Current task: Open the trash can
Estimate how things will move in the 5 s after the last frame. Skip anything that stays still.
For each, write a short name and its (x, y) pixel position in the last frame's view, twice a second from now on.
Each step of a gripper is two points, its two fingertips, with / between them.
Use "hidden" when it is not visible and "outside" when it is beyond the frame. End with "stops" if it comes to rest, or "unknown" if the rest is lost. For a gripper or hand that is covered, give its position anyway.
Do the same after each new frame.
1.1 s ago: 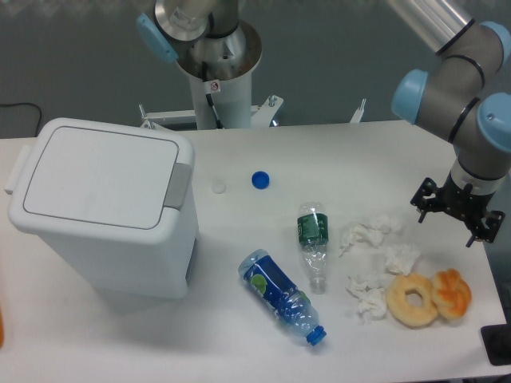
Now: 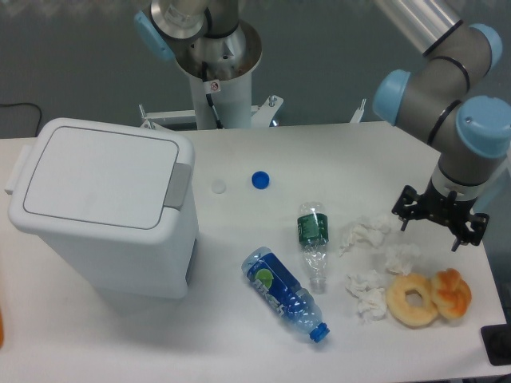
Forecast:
white trash can lid: (101, 177) (101, 177) (101, 177) (101, 177) (101, 177) (101, 177) (99, 176) (82, 162) (66, 148) (50, 136) (39, 137)
gripper: (456, 245)/(408, 227) (411, 258)/(361, 246) (344, 250)/(294, 241) (299, 235)/(294, 234) (251, 215)/(251, 215) (212, 197)/(212, 197) (192, 185)/(192, 185) (178, 188)/(178, 188) (182, 188)/(182, 188) (182, 190)/(182, 190) (186, 189)/(184, 188)

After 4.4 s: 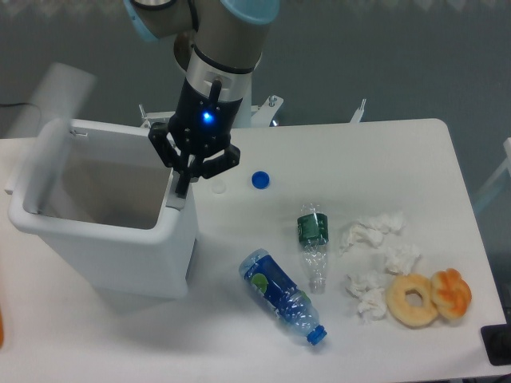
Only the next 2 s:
white trash can lid: (51, 136) (40, 137) (31, 137) stops
gripper: (182, 190)/(182, 190) (184, 189)/(184, 189) (255, 190)/(197, 176) (325, 217)/(273, 212) (372, 249)/(323, 242)

